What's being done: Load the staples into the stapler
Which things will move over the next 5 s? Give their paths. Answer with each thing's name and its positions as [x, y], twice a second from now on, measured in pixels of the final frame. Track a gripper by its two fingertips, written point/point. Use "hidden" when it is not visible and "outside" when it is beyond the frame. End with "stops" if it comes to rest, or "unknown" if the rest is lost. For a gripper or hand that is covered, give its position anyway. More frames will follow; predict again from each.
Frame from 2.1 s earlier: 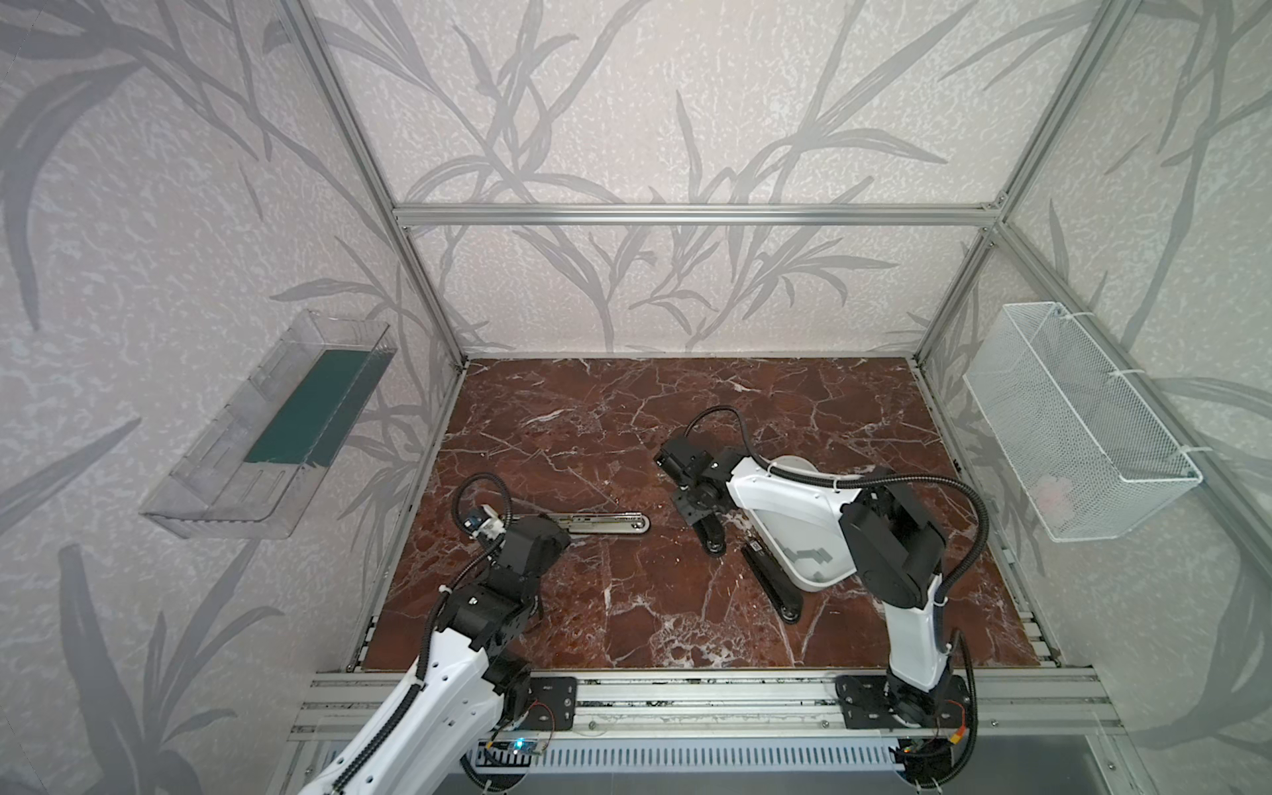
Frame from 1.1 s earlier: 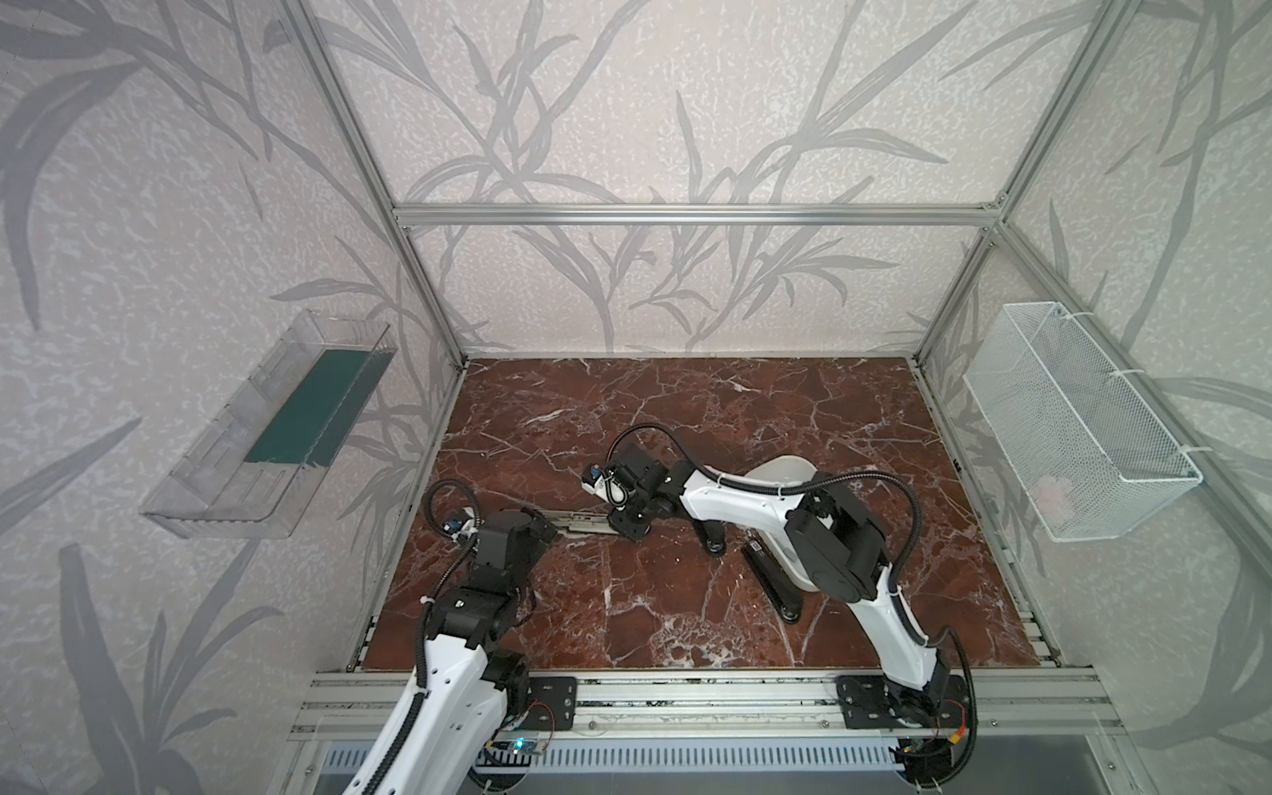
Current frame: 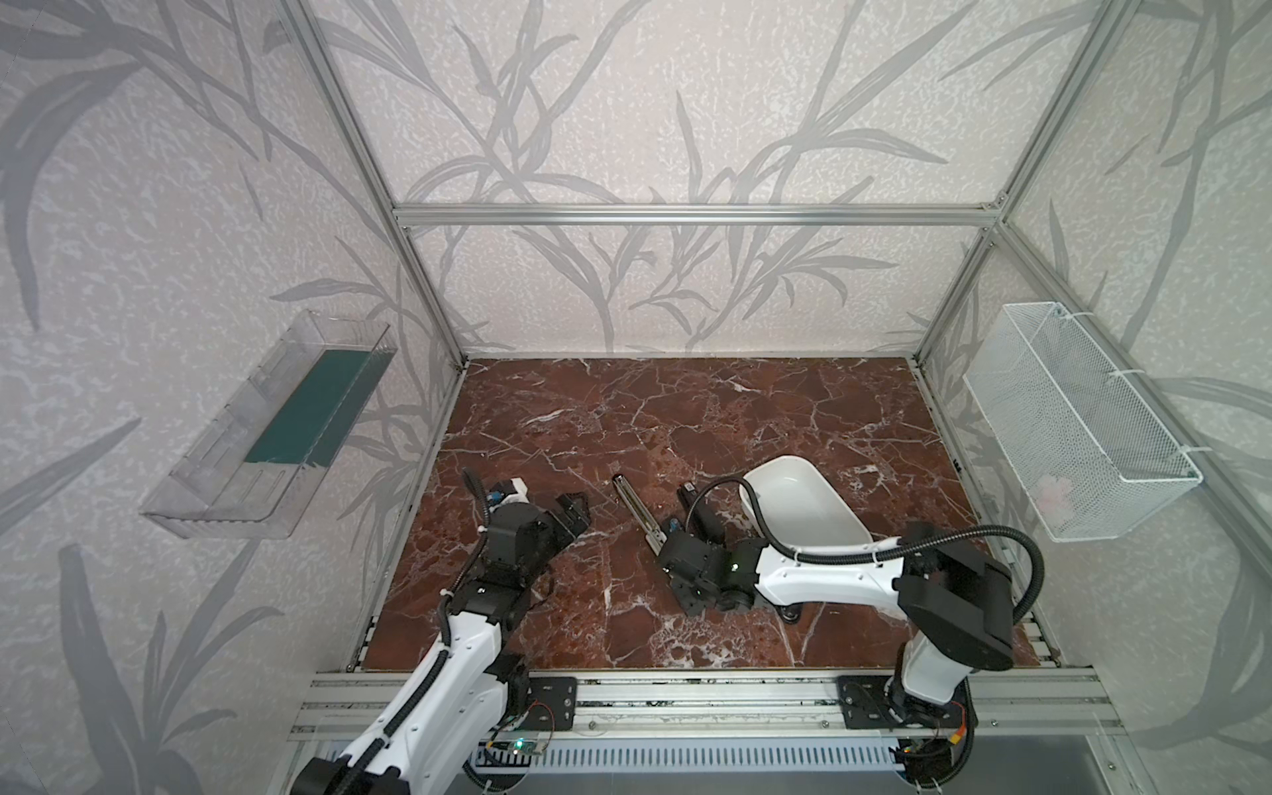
robot's left gripper: [553, 521]/[585, 495] [546, 445]/[588, 431] [567, 417]/[610, 416] [586, 403]/[626, 409] [587, 401]/[627, 407] [588, 401]/[629, 408] stops
robot's right gripper: [684, 583]/[691, 579] [684, 543]/[707, 530] [781, 482]/[802, 480] [787, 529]/[803, 527] [748, 523]/[763, 522] [749, 499]/[766, 497] [839, 529]/[857, 534] [808, 538]/[832, 546] [783, 489]/[806, 498] [773, 482]/[792, 489] [790, 493]/[800, 497]

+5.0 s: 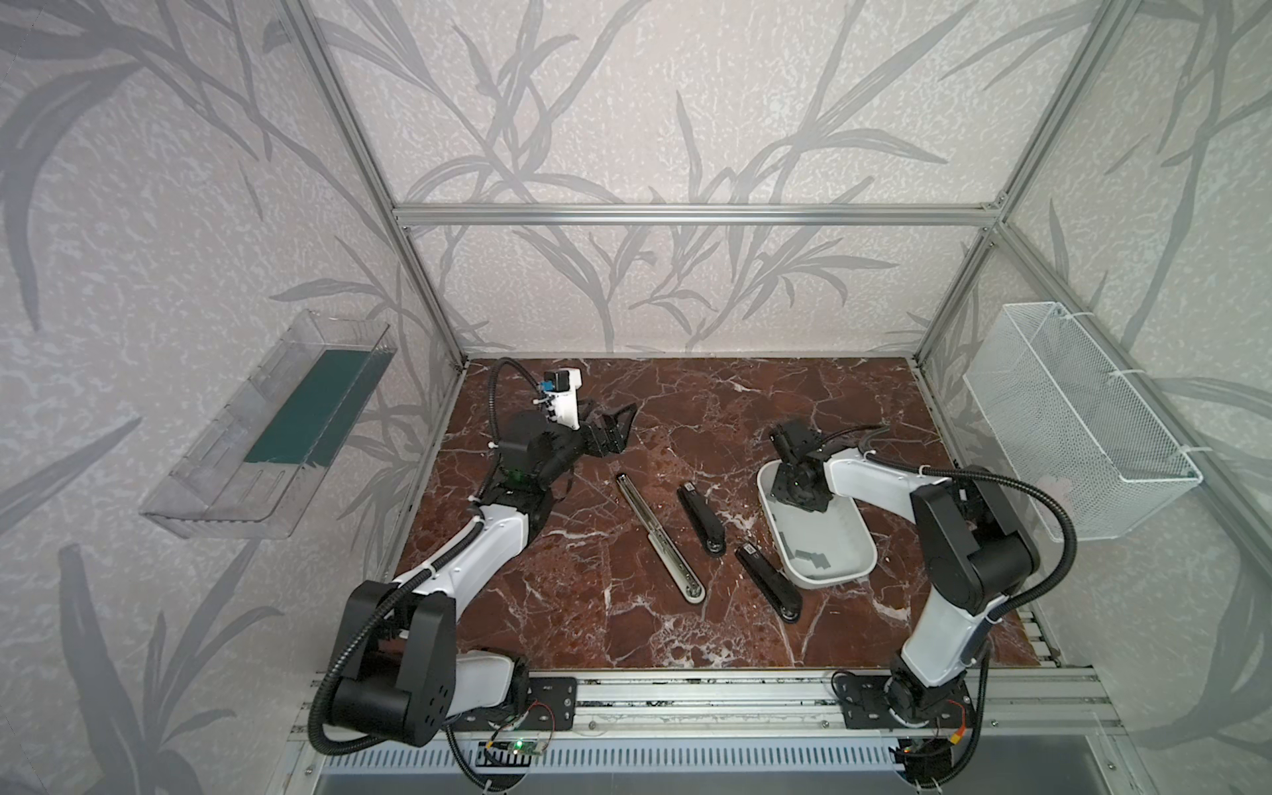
robot's right gripper: [790, 493]/[800, 497] [782, 486]/[802, 490] [755, 492]/[772, 492] [767, 498]/[781, 499] [751, 496]/[765, 496] [771, 500]/[779, 500] [777, 498]/[791, 497] [758, 504]/[769, 502] [764, 507]/[775, 505] stops

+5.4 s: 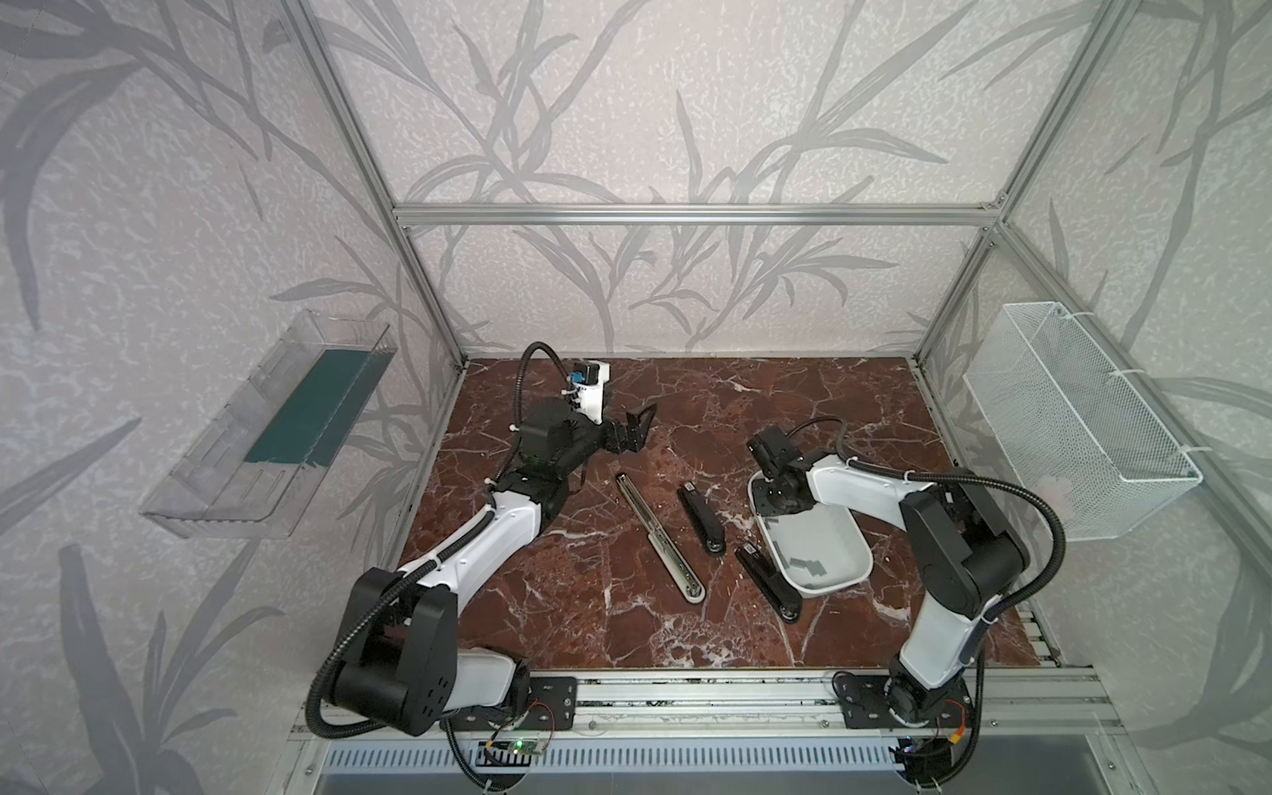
robot's left gripper: [616, 392]/[656, 406] [616, 392]/[656, 406] [617, 392]/[657, 407] [612, 386]/[653, 399] [595, 408]/[638, 415] [572, 429]/[618, 432] [568, 435]/[614, 437] [569, 436]/[615, 439] [568, 463]/[610, 454] [560, 486]/[602, 475] [563, 487]/[605, 477]
robot's right gripper: [768, 505]/[774, 504] [766, 506]/[776, 506] [769, 507]/[774, 506] [779, 493]/[784, 493] [745, 499]/[751, 496] [693, 532]/[697, 528] [690, 539]/[695, 536] [688, 558]/[693, 555] [685, 565]/[690, 562] stops

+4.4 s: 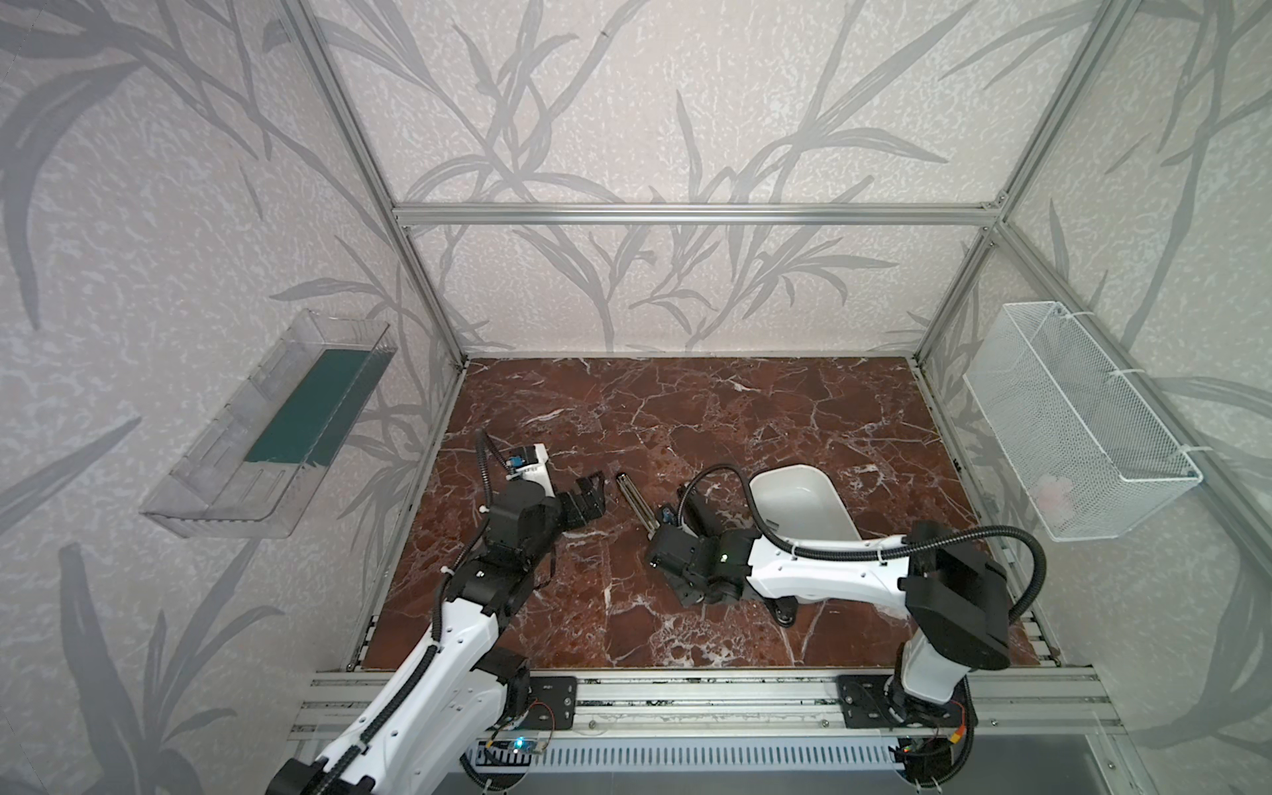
robot's left gripper: [559, 486]/[602, 474] [563, 487]/[605, 477] [562, 486]/[605, 476] [562, 487]/[605, 476] [562, 487]/[605, 477] [563, 486]/[605, 476] [563, 486]/[605, 476] [565, 488]/[606, 476] [582, 514]/[613, 498] [596, 523]/[625, 507] [620, 517]/[645, 502]

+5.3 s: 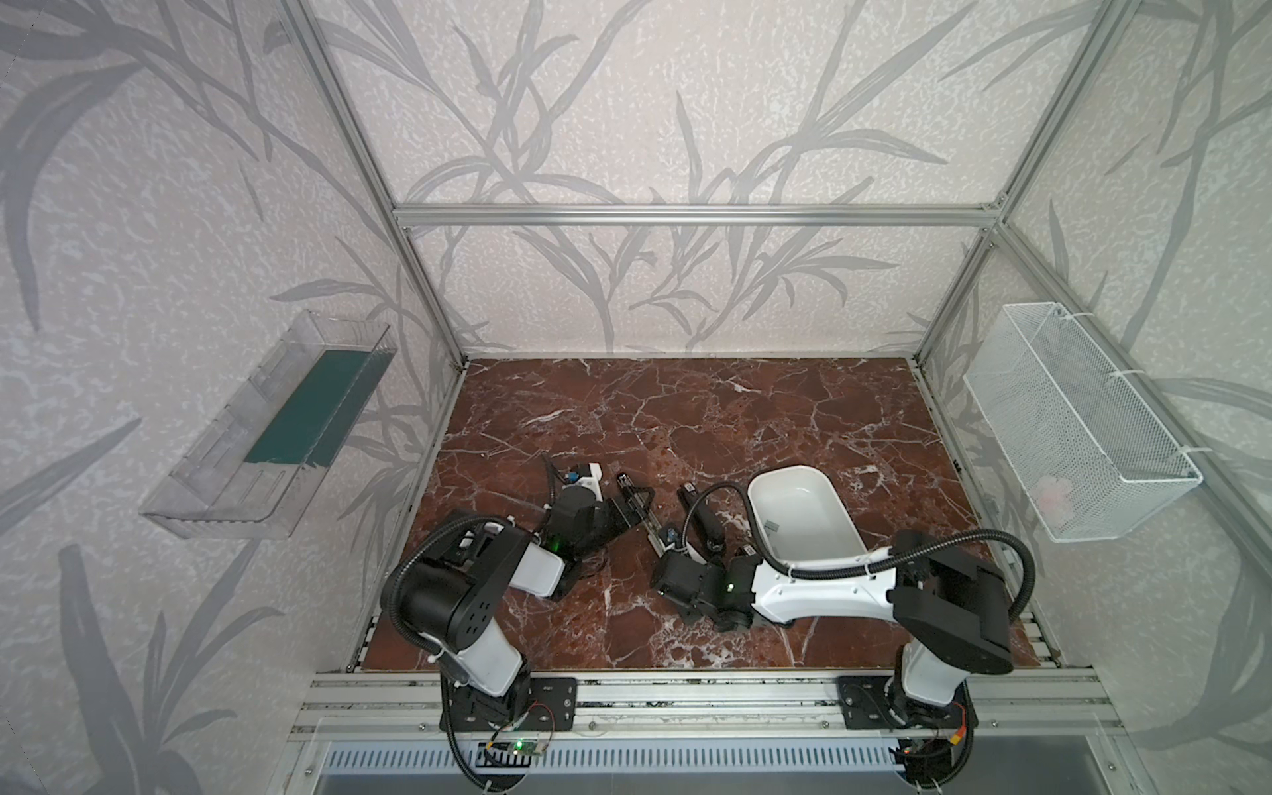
beige and metal stapler: [660, 537] [656, 537] [648, 543] [642, 547] [641, 551] [640, 551] [641, 552] [644, 556] [647, 562] [653, 568] [659, 573]
robot's left gripper: [630, 508]/[654, 491] [604, 499]/[623, 478] [608, 506]/[625, 476] [609, 518]/[627, 484] [622, 507]/[636, 478] [613, 509]/[633, 485] [627, 508]/[645, 494] [633, 507]/[659, 502] [630, 503]/[657, 502] [638, 503]/[668, 506] [648, 502]/[677, 507]
robot's right gripper: [682, 584]/[690, 579] [683, 584]/[690, 580] [675, 589]/[681, 584] [667, 591]/[673, 586] [663, 593]/[669, 589] [661, 593]/[667, 588] [661, 593]/[667, 589] [663, 592]/[670, 588] [664, 595]/[670, 590] [667, 602]/[683, 589] [667, 605]/[682, 592]

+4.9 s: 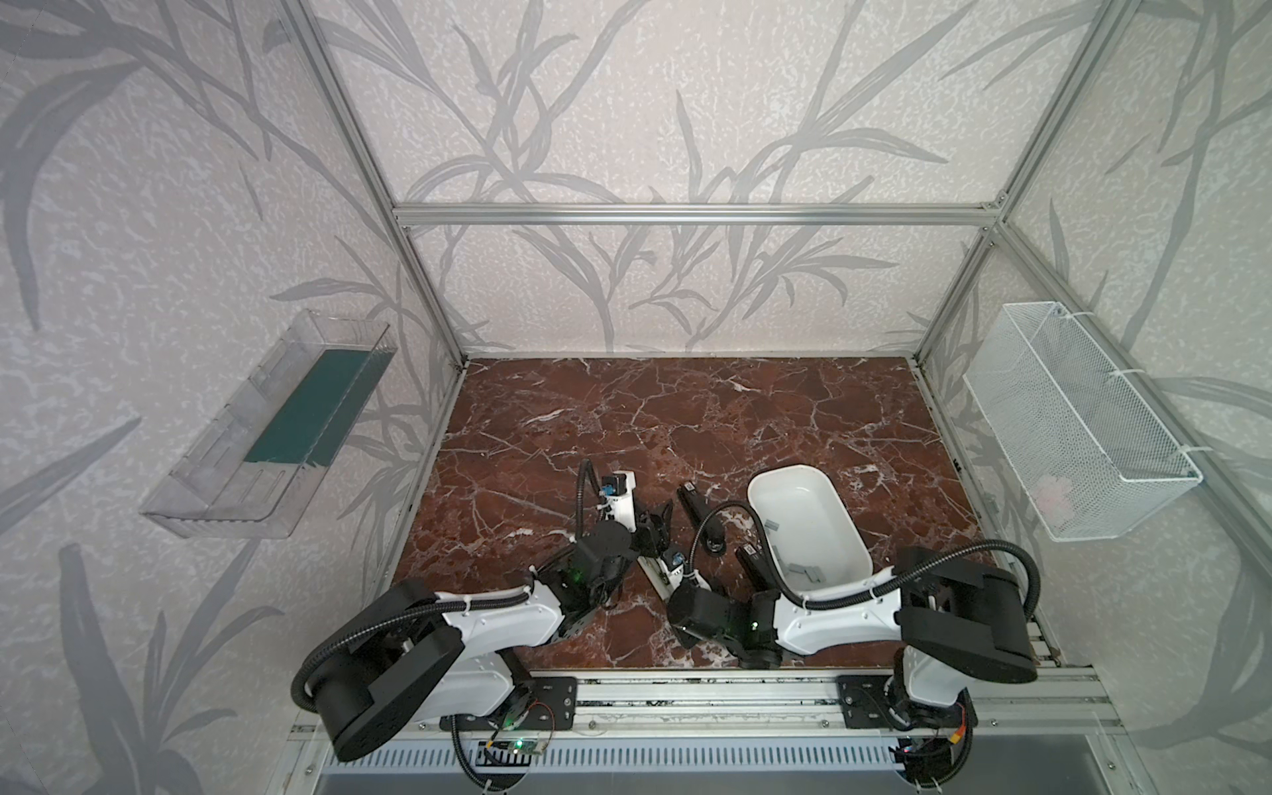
robot's left gripper: [644, 500]/[675, 505] [650, 509]/[678, 516] [650, 515]/[683, 525] [660, 518]/[696, 533] [653, 522]/[694, 542] [648, 521]/[689, 540] [613, 516]/[654, 515] [616, 524]/[656, 521] [616, 542]/[651, 527] [624, 561]/[654, 545] [634, 551]/[663, 534]
robot's right gripper: [666, 603]/[681, 591] [673, 604]/[685, 594] [671, 602]/[685, 589] [674, 598]/[685, 588] [675, 592]/[690, 581] [680, 592]/[695, 581] [681, 580]/[700, 567] [669, 585]/[685, 573] [666, 586]/[680, 575] [663, 575]/[671, 571] [671, 576]/[689, 567]

